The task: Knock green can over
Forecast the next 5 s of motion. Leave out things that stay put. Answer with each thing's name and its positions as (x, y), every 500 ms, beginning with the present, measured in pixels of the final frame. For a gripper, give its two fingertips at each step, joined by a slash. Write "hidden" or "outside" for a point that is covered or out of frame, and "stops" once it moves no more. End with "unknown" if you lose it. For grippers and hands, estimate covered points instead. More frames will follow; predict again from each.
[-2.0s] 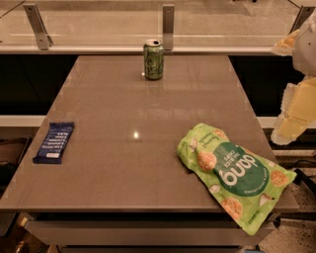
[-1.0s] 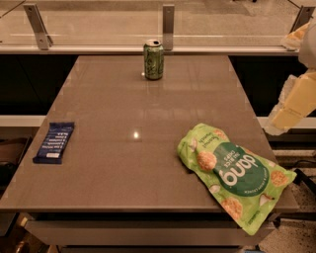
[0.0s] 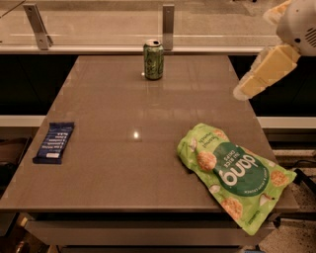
robot gripper with yellow fingers: (238, 95)/(265, 16) (222, 91)/(252, 20) (207, 86)/(239, 23) (208, 84)/(241, 21) (207, 83)/(239, 22) (198, 84)/(230, 27) (188, 85)/(220, 33) (174, 86)/(206, 38) (165, 84)/(196, 40) (158, 80)/(189, 40) (152, 77)/(181, 40)

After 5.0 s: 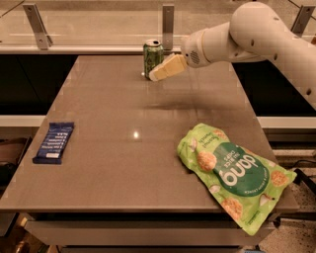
green soda can: (154, 60) (154, 60) (154, 60) (154, 60) (154, 60) (153, 60) (152, 60) (144, 62) stops
robot gripper with yellow fingers: (152, 77)/(181, 40) (149, 78)/(179, 42) (147, 78)/(176, 43) (143, 77)/(172, 45) (139, 76)/(168, 45) (135, 74)/(163, 46) (133, 72)/(159, 47) (135, 66)/(146, 53) (136, 65)/(143, 55) stops

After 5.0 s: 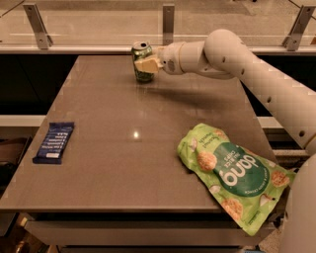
green soda can: (143, 62) (147, 60) (152, 56) (160, 52) (164, 50) (168, 52) (172, 53) (173, 57) (175, 63) (176, 69) (175, 77)
robot gripper with yellow fingers: (136, 65)/(144, 54) (140, 63)/(148, 53) (145, 60)/(152, 50) (151, 57)/(158, 48) (156, 55)/(162, 46) (159, 57)/(166, 48) (162, 58)/(169, 49) (164, 63)/(170, 53) (166, 68)/(172, 58) (167, 75)/(172, 64) (167, 83)/(171, 71)

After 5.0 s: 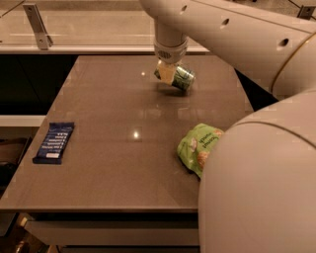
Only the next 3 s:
green soda can: (175, 77) (175, 78) (175, 80) (173, 80) (174, 80) (174, 80) (173, 83)
robot gripper with yellow fingers: (167, 83)/(171, 71) (168, 86)/(172, 74) (168, 89)/(171, 76) (167, 90)/(170, 78) (168, 90)/(171, 77) (168, 89)/(171, 77) (166, 95)/(171, 75)

